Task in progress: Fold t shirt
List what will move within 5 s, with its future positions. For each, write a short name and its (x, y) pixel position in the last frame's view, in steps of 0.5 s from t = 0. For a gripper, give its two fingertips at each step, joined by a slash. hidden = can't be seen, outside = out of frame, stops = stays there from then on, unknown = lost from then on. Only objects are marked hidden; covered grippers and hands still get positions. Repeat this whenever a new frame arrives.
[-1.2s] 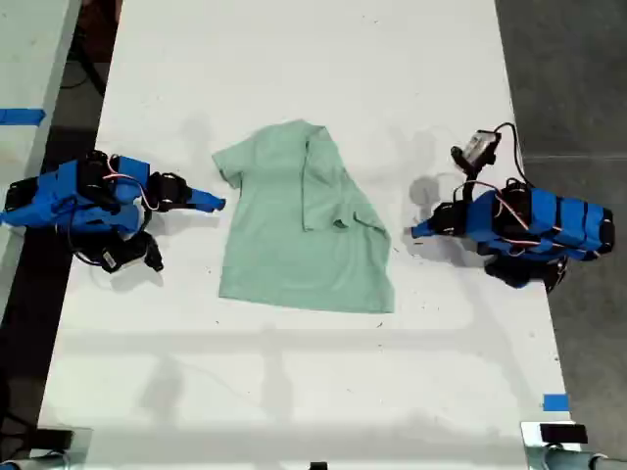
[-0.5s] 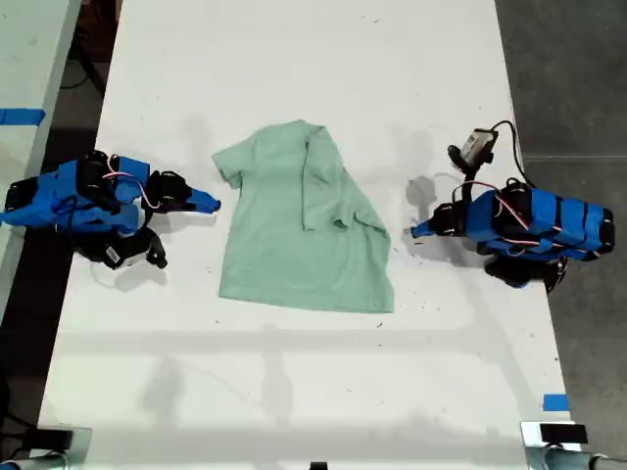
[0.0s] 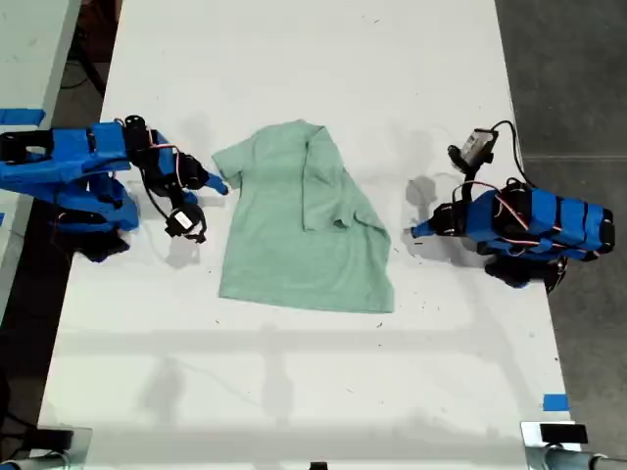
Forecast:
robot's left gripper: (199, 201)/(218, 195) (204, 161)/(224, 155) (210, 168)/(229, 164) (216, 166)/(217, 166) (229, 158)/(230, 158) (269, 160)/(269, 160) (293, 181)/(293, 181) (293, 190)/(321, 204) (214, 150)/(230, 146) (197, 216)/(202, 214) (207, 221)/(207, 221)

